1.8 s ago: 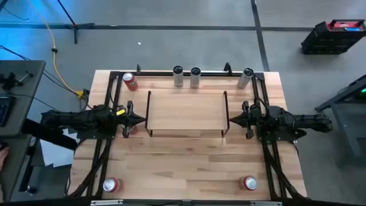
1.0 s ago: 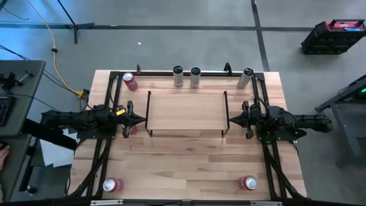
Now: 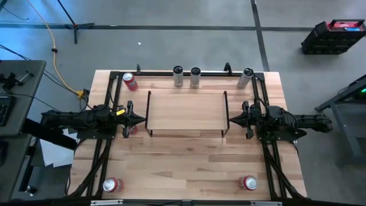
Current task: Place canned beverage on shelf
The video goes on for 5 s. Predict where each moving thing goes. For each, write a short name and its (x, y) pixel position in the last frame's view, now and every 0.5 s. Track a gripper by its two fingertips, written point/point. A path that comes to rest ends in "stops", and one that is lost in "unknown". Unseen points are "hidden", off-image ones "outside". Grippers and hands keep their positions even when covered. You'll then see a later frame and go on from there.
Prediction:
robot's left gripper: (146, 120)/(146, 120) (146, 120)/(146, 120) (146, 120)/(146, 120) (146, 120)/(146, 120) (146, 120)/(146, 120) (144, 117)/(144, 117) (140, 116)/(140, 116) (141, 102)/(141, 102) (137, 90)/(137, 90) (135, 82)/(135, 82) (132, 76)/(132, 76)

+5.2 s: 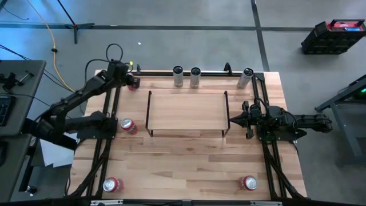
robot's left gripper: (133, 77)/(133, 77) (134, 74)/(134, 74) (132, 69)/(137, 70) (127, 69)/(135, 71) (123, 75)/(132, 75) (124, 73)/(134, 72) (126, 77)/(135, 76) (124, 80)/(133, 79) (122, 81)/(132, 79) stops

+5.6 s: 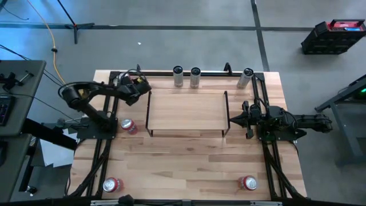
red soda can: (127, 82) (126, 82) (126, 82) (125, 81) (125, 77) (133, 70) (148, 75) (155, 83) (161, 92) (161, 95) (158, 97)
robot's left gripper: (122, 84)/(132, 79) (120, 84)/(130, 79) (118, 83)/(128, 78) (120, 82)/(128, 78) (120, 77)/(130, 74) (129, 67)/(139, 69) (150, 69)/(155, 78) (161, 81)/(160, 92) (166, 86)/(165, 96) (165, 89)/(164, 100) (163, 92)/(162, 102)

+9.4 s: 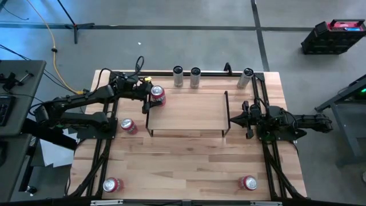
robot's left gripper: (162, 92)/(163, 104) (162, 91)/(163, 102) (162, 93)/(162, 104) (162, 93)/(162, 105) (162, 93)/(162, 105) (161, 94)/(162, 107) (160, 93)/(161, 107) (155, 91)/(157, 105) (148, 92)/(149, 106) (139, 93)/(138, 109) (133, 95)/(130, 111)

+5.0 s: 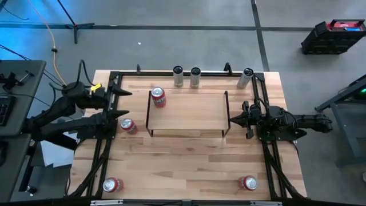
robot's left gripper: (133, 95)/(130, 111) (141, 94)/(137, 108) (140, 107)/(132, 124) (136, 119)/(123, 136) (125, 101)/(129, 115) (116, 104)/(121, 118) (122, 115)/(126, 129) (121, 113)/(126, 127) (126, 113)/(129, 128) (125, 116)/(129, 130) (127, 116)/(131, 129)

